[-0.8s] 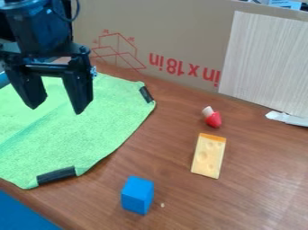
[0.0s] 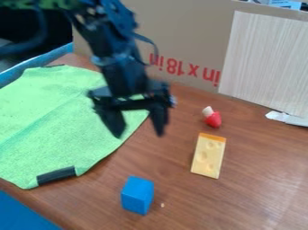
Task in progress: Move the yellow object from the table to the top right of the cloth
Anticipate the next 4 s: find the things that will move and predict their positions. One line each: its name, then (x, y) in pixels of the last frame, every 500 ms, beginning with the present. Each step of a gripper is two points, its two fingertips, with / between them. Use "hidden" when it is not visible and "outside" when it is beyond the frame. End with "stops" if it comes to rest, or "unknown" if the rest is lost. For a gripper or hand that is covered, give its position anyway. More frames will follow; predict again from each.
yellow toy cheese wedge: (209, 156) (209, 156) (210, 155) (214, 154) (204, 143) (173, 115) (144, 90) (128, 88) (116, 92)
black robot gripper: (118, 137)/(160, 135) (157, 146)/(199, 148) (184, 152)/(225, 155) (194, 154)/(230, 156) (188, 146)/(221, 146) (158, 121)/(188, 115) (131, 98)/(157, 90) (115, 96)/(141, 88) (103, 97)/(130, 91)

